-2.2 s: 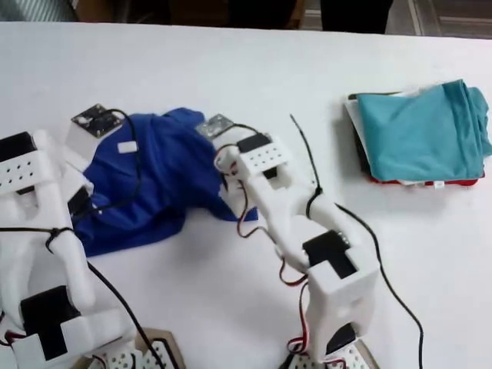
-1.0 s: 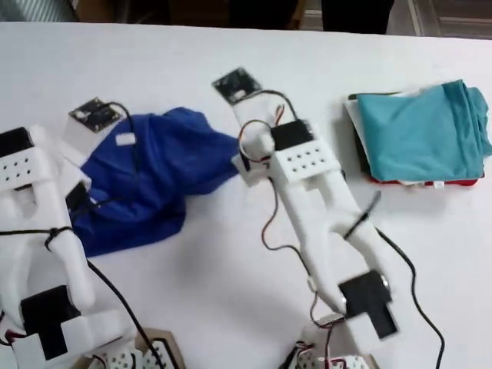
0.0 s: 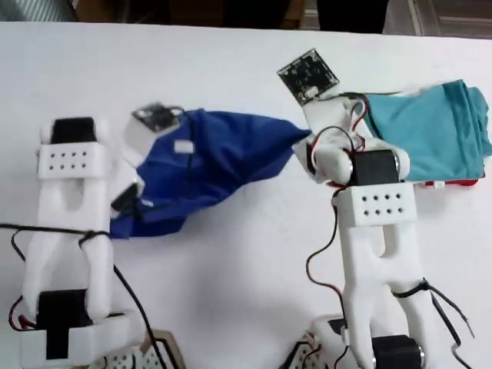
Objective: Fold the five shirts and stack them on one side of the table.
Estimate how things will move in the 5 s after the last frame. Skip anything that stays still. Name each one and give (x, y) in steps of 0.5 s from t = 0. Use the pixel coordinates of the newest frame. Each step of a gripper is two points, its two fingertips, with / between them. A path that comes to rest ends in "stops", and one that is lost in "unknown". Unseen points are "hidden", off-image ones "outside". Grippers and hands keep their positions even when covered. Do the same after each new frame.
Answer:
blue T-shirt with white print: (198, 166) (201, 169) (198, 167) (194, 165) (195, 157) (216, 126) (234, 113) (229, 140) (225, 166) (224, 181) (225, 189)
left gripper: (138, 218)/(121, 213) (137, 243)/(128, 238) (126, 228)/(118, 223) (116, 214)/(108, 208) (101, 188)/(94, 182) (73, 127)/(69, 119) (69, 117)/(65, 110) (78, 115)/(73, 108) (86, 113)/(81, 106) (96, 120)/(91, 114) (108, 133)/(103, 128)
right gripper: (305, 140)/(310, 135) (306, 140)/(311, 135) (308, 135)/(313, 129) (310, 129)/(315, 124) (319, 112)/(324, 106) (356, 51)/(363, 45) (385, 18)/(395, 13) (368, 31)/(377, 26) (352, 45)/(360, 39) (335, 65)/(342, 60) (318, 89)/(324, 85)

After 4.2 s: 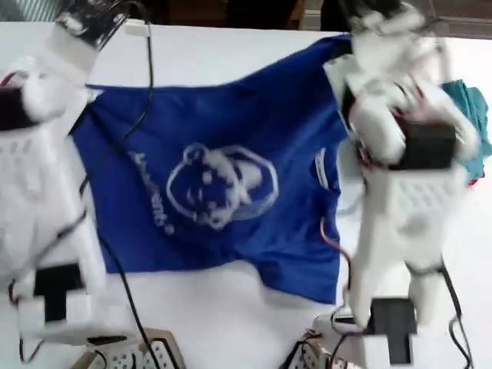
blue T-shirt with white print: (223, 177) (224, 184) (226, 192) (228, 200) (231, 209) (231, 213) stops
left gripper: (89, 112)/(85, 105) (101, 125)/(96, 119) (113, 138)/(108, 133) (120, 165)/(115, 161) (121, 214)/(115, 211) (124, 240)/(116, 235) (125, 247)/(114, 239) (124, 245)/(112, 234) (122, 244)/(109, 229) (119, 226)/(106, 213) (116, 201)/(107, 196)
right gripper: (345, 50)/(353, 45) (328, 75)/(335, 70) (311, 99)/(317, 95) (306, 132)/(312, 129) (318, 177)/(324, 174) (334, 226)/(340, 223) (342, 236)/(350, 232) (344, 236)/(353, 230) (345, 237)/(357, 228) (330, 220)/(341, 212) (302, 198)/(311, 193)

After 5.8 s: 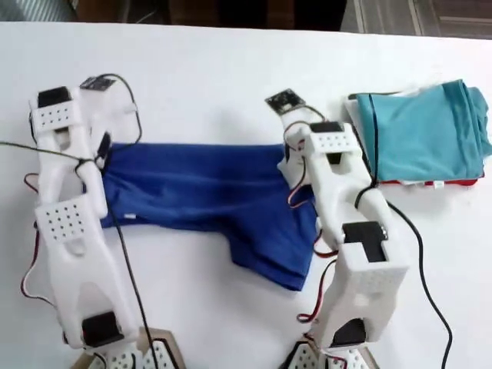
left gripper: (108, 169)/(101, 167) (101, 191)/(92, 187) (107, 225)/(99, 221) (107, 235)/(94, 228) (110, 242)/(93, 229) (103, 237)/(93, 230) (96, 226)/(86, 220) (89, 214)/(78, 210) (85, 206)/(74, 203) (93, 214)/(82, 209) (95, 223)/(80, 216)
right gripper: (294, 178)/(301, 175) (289, 176)/(296, 171) (289, 184)/(296, 179) (289, 186)/(296, 181) (289, 186)/(296, 182) (289, 187)/(296, 182) (289, 187)/(296, 182) (289, 187)/(296, 182) (289, 189)/(296, 184) (289, 196)/(296, 191) (289, 196)/(296, 191)

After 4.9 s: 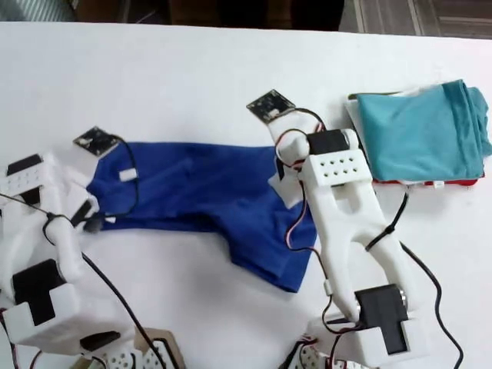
left gripper: (97, 230)/(80, 222) (87, 198)/(78, 193) (83, 202)/(76, 198) (84, 199)/(77, 194) (92, 188)/(85, 184) (104, 185)/(97, 182) (110, 186)/(103, 183) (111, 187)/(105, 184) (111, 187)/(105, 184) (111, 187)/(105, 184) (115, 180)/(108, 177)
right gripper: (289, 196)/(296, 191) (289, 196)/(296, 191) (289, 196)/(296, 191) (270, 212)/(277, 207) (271, 231)/(278, 227) (294, 247)/(301, 243) (288, 266)/(294, 261) (276, 276)/(282, 271) (287, 269)/(294, 265) (297, 270)/(304, 266) (299, 253)/(306, 250)

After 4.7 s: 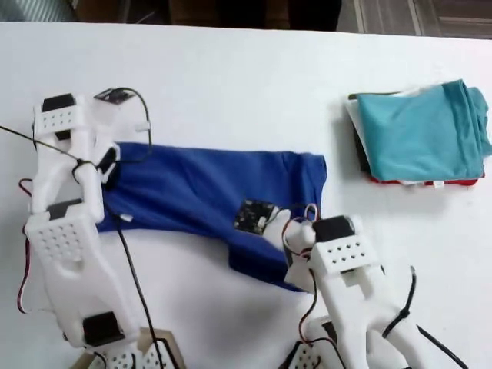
blue T-shirt with white print: (215, 205) (215, 206) (214, 207) (208, 198) (205, 189) stops
left gripper: (111, 187)/(105, 184) (117, 176)/(110, 173) (122, 166)/(115, 163) (123, 160)/(116, 157) (107, 153)/(100, 150) (109, 158)/(101, 155) (114, 189)/(106, 185) (111, 213)/(101, 208) (108, 237)/(99, 233) (111, 259)/(102, 256) (111, 260)/(102, 257)
right gripper: (298, 281)/(305, 278) (300, 235)/(307, 231) (301, 188)/(308, 185) (296, 168)/(303, 165) (297, 140)/(304, 137) (293, 145)/(300, 141) (293, 209)/(300, 205) (289, 245)/(297, 240) (281, 265)/(290, 258) (279, 275)/(289, 265) (264, 283)/(276, 270)

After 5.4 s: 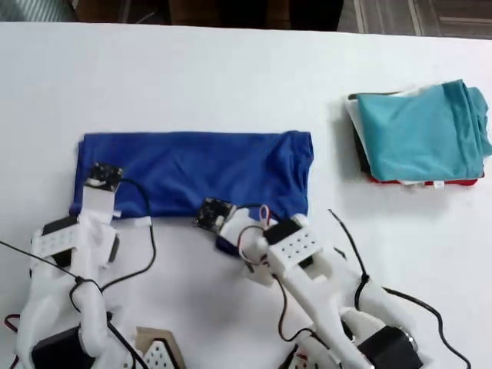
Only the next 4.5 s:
blue T-shirt with white print: (203, 187) (203, 187) (203, 187) (203, 187) (203, 187) (200, 184) (195, 174) (192, 168) stops
right gripper: (258, 275)/(271, 262) (255, 271)/(269, 258) (252, 266)/(266, 254) (249, 273)/(262, 261) (245, 269)/(255, 260) (242, 238)/(249, 233) (243, 191)/(249, 186) (247, 150)/(256, 144) (243, 155)/(253, 148) (228, 189)/(235, 184)

